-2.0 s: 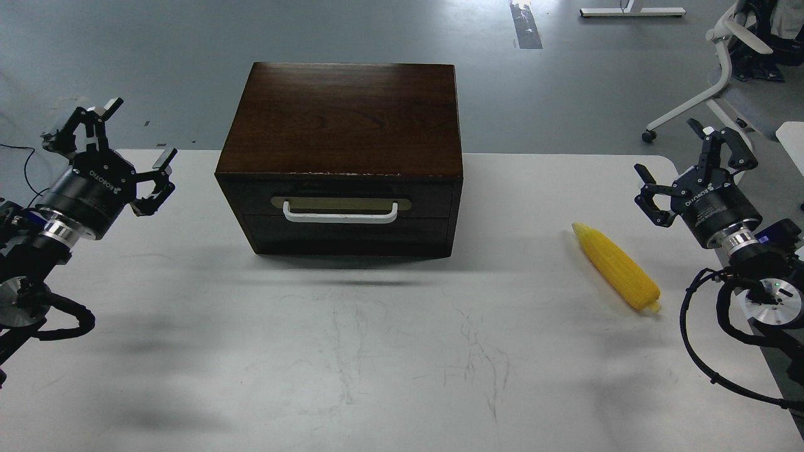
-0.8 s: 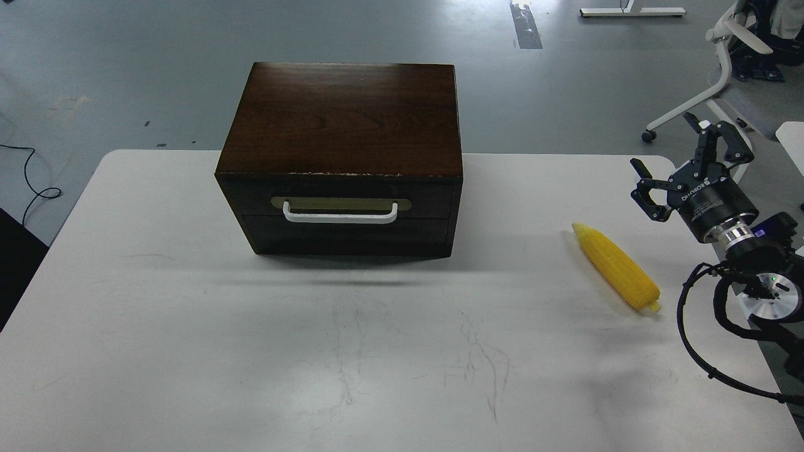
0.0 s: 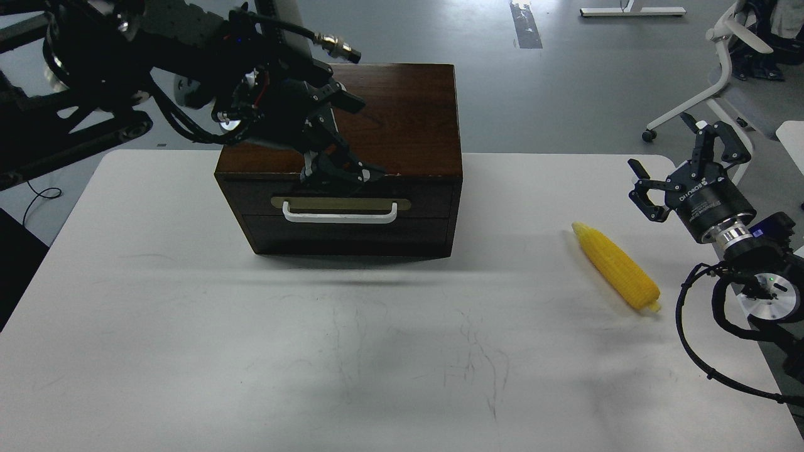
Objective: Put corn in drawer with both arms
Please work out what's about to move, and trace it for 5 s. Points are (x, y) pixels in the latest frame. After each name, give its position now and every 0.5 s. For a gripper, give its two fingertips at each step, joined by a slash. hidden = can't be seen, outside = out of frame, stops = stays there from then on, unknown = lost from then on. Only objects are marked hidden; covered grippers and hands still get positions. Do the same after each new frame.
robot's left gripper: (378, 187)/(362, 126) (361, 248)/(356, 187) (334, 256)/(332, 196) (330, 252)/(326, 195) (332, 252)/(328, 196) (330, 259)/(326, 204) (325, 259)/(321, 204) (330, 262)/(326, 207) (329, 266)/(326, 211) (332, 267)/(329, 213) (339, 272)/(337, 217)

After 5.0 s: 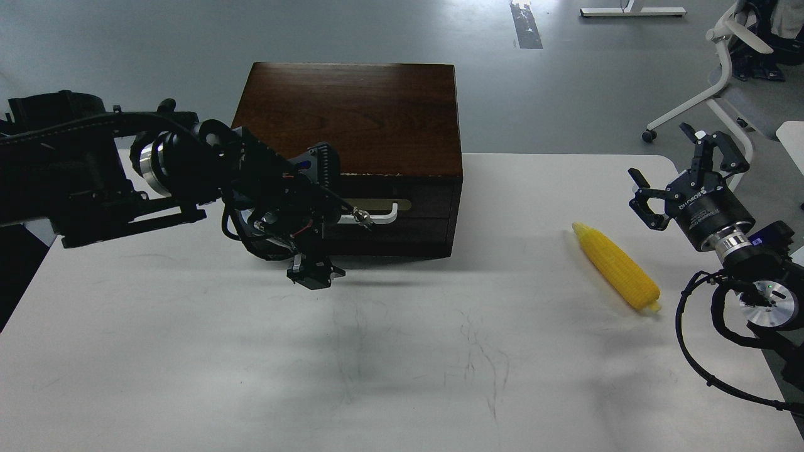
dark wooden drawer with white handle: (340, 201) (340, 203) (340, 211) (338, 222) (337, 236) (335, 242) stops
robot's left gripper: (339, 272)/(337, 217) (344, 278)/(344, 222) (357, 308)/(361, 249) (352, 311)/(356, 252) (348, 336)/(354, 274) (350, 348)/(358, 284) (351, 344)/(358, 281) (361, 312)/(367, 246) (355, 137)/(325, 114) (185, 24)/(206, 88) (155, 82)/(189, 135)
robot's right gripper: (683, 127)/(634, 168) (685, 128)/(637, 168) (687, 128)/(638, 168) (686, 129)/(637, 169) (686, 129)/(638, 169) (686, 129)/(638, 169) (687, 128)/(638, 169) (686, 129)/(638, 169) (689, 146)/(642, 185) (685, 154)/(643, 195) (672, 161)/(633, 202)

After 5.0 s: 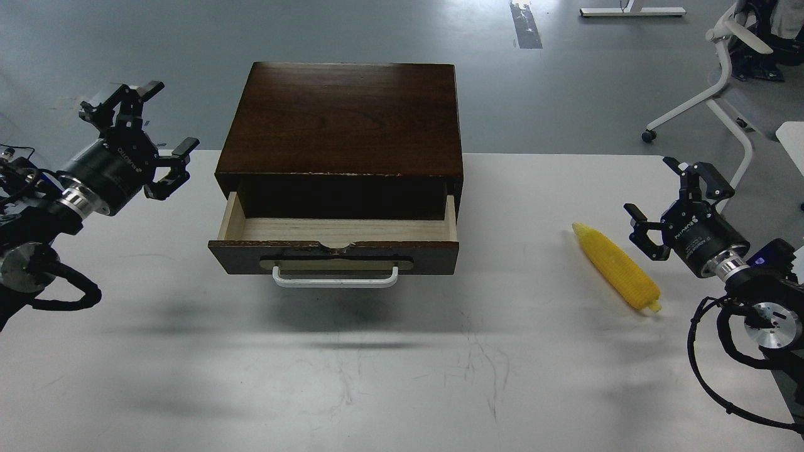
yellow corn cob: (618, 267) (618, 267) (618, 267) (618, 267) (619, 267) (623, 266) (528, 78) (362, 162) (354, 195) (363, 198) (367, 203)
robot's left gripper: (151, 81)/(187, 133) (158, 79)/(200, 130) (158, 77)/(200, 129) (153, 73)/(196, 125) (148, 70)/(192, 122) (145, 68)/(190, 120) (142, 63)/(188, 116) stops
robot's right gripper: (669, 160)/(631, 202) (641, 133)/(624, 181) (611, 223)/(650, 222) (586, 253)/(624, 239) (600, 269)/(623, 259) (619, 275)/(619, 275) (531, 93)/(531, 93) (372, 171)/(372, 171) (363, 209)/(366, 202) (371, 217)/(378, 198) (370, 228)/(386, 189)

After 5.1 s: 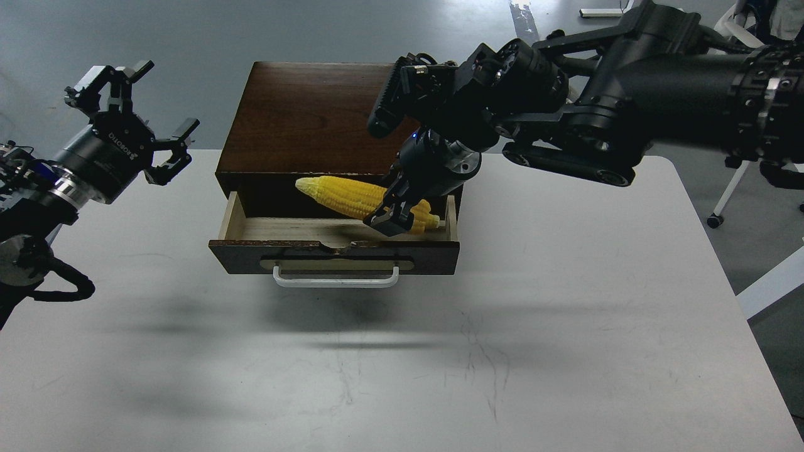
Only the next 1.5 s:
yellow corn cob: (368, 203) (382, 211) (376, 220) (367, 232)
robot's right gripper: (370, 229)/(386, 188) (363, 226)/(380, 184) (320, 64)/(365, 68) outside/(511, 37)

